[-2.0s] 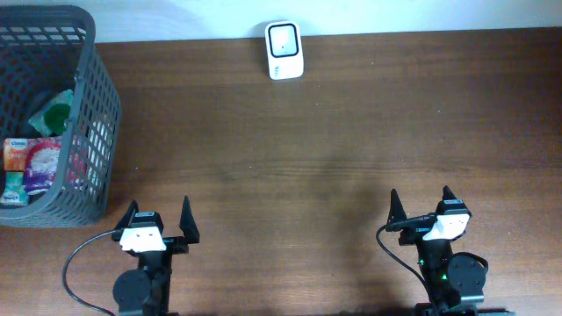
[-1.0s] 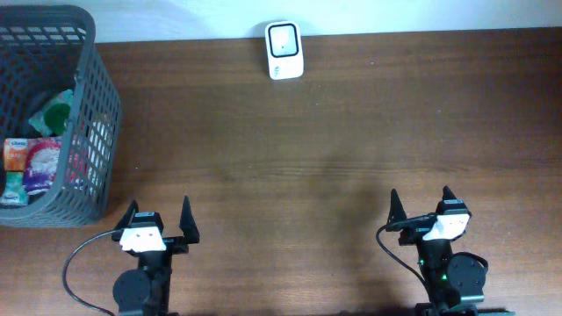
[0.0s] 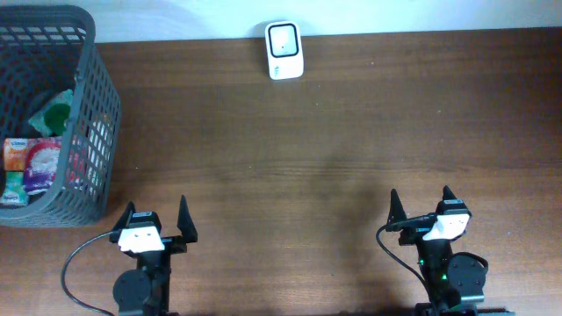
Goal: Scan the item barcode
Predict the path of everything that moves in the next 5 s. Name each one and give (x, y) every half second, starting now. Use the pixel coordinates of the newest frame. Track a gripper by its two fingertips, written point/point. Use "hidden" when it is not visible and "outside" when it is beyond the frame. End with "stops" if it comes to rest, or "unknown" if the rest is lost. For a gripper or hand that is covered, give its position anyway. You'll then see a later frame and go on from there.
red and purple soft pack: (54, 164) (54, 164) (54, 164) (54, 164) (54, 164) (54, 164) (54, 164) (56, 166) (14, 97) (125, 96) (276, 116)
robot's left gripper: (134, 203)/(181, 198) (131, 204)/(178, 198) (130, 186)/(185, 191) (87, 141)/(171, 168) outside outside/(23, 101) (29, 188)/(54, 156) (72, 184)/(72, 183) (4, 112)/(4, 111) (119, 20)/(120, 19) (292, 107)/(294, 108)

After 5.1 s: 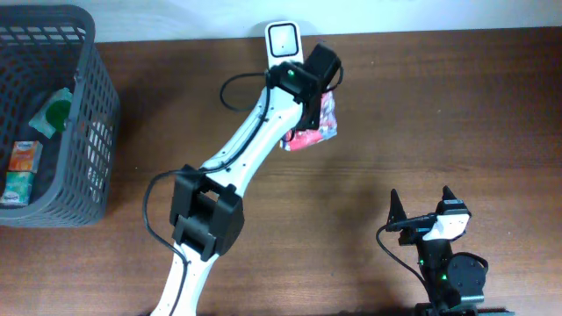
red and purple soft pack: (306, 120) (287, 140) stops
white tube with gold cap: hidden hidden hidden hidden hidden hidden hidden (61, 68) (59, 56) (109, 39) (257, 69)
orange tissue pack: (25, 156) (25, 156) (25, 156) (26, 157) (28, 159) hidden hidden (34, 164) (39, 166) hidden (40, 167)
teal tissue pack: (18, 188) (18, 188) (18, 188) (18, 188) hidden hidden hidden (34, 193) (39, 196) hidden (40, 197)
jar with green lid: (63, 118) (63, 118) (63, 118) hidden (65, 117) (71, 115) hidden (58, 130) (62, 131) stops
robot's left gripper: (289, 120)/(293, 120) (262, 111)/(292, 113) (175, 57)/(227, 43) (4, 91)/(44, 50) (29, 153)/(69, 125) (66, 159)/(104, 145) (99, 164)/(107, 160) (73, 88)/(74, 87) (71, 64)/(72, 63) (73, 21)/(74, 20) (268, 68)/(271, 68)

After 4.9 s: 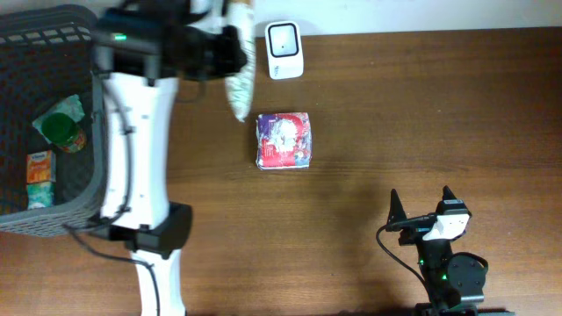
white tube with gold cap: (240, 57) (324, 118) (321, 139) (326, 146) stops
robot's left gripper: (238, 59)/(240, 59) (326, 116)/(328, 116) (320, 139)/(322, 139) (325, 149)/(327, 149) (327, 141)/(330, 142) (313, 103)/(358, 105) (170, 43)/(226, 28) outside/(31, 77) (14, 168)/(49, 145) (37, 170)/(53, 167) (47, 165)/(47, 165)

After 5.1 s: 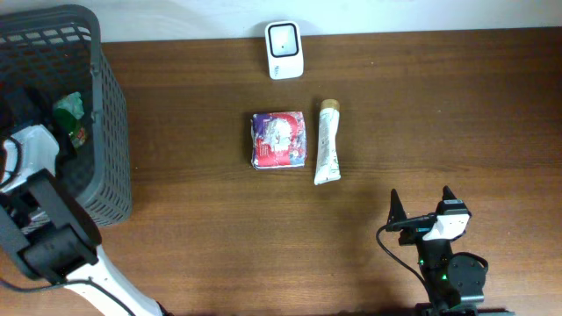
red and purple soft pack: (278, 140) (278, 140) (278, 140) (278, 140) (278, 140) (278, 140) (278, 140) (278, 140) (278, 140) (285, 140) (292, 140)
orange tissue pack: hidden (105, 39) (212, 124) (228, 138) (236, 146) stops
teal tissue pack: hidden hidden (40, 197) (40, 197) (40, 197) (40, 197) hidden (15, 57) hidden (256, 133) (256, 133)
robot's left gripper: (48, 165)/(48, 165) (65, 40)/(65, 40) (218, 115)/(218, 115) (227, 125)/(249, 124) (18, 89)/(73, 66) (33, 188)/(73, 176) (36, 218)/(48, 214) (27, 90)/(29, 89) (226, 96)/(228, 96) (249, 140)/(265, 139) (200, 42)/(230, 33)

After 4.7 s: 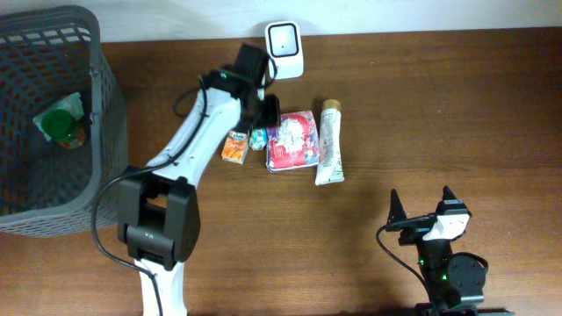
grey plastic basket: (56, 120) (56, 120) (56, 120) (53, 111) (53, 110) (54, 114) (53, 127) (52, 134) stops
jar with green lid: (64, 128) (64, 128) (64, 128) (60, 120) (58, 120) (59, 124) (59, 136) (59, 142) stops
pale green wipes packet: (59, 116) (59, 116) (59, 116) (54, 108) (52, 107) (53, 112) (54, 122) (54, 127) stops
robot's left gripper: (253, 130)/(276, 127) (51, 16)/outside (16, 111)/(47, 76) (37, 131)/(62, 111) (35, 115)/(35, 115) (28, 184)/(28, 184) (18, 220)/(18, 220) outside (10, 146)/(47, 114) (38, 149)/(70, 120) (49, 151)/(70, 133)

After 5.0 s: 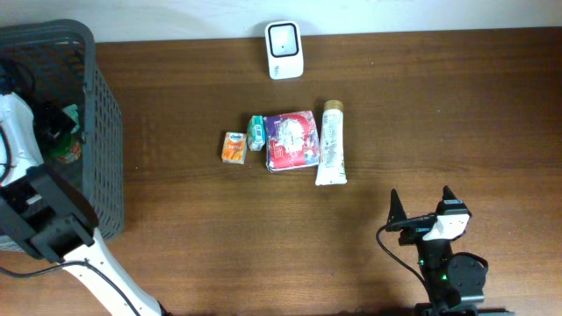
jar with green lid: (60, 143) (25, 113) (131, 46) (217, 47) (290, 93) (363, 140) stops
pale green wipes packet: (54, 127) (54, 127) hidden hidden hidden (54, 127) (54, 127) (54, 129) (54, 130) (49, 136) (38, 129)
robot's left gripper: (49, 151)/(70, 133) (10, 121)/(32, 99) (20, 37)/(43, 15) (311, 53)/(340, 55) (362, 120)/(387, 130) (344, 114)/(383, 127) (120, 39)/(172, 21) outside/(37, 101) (26, 113)/(70, 112) (49, 119)/(80, 122) (67, 134)/(67, 134)

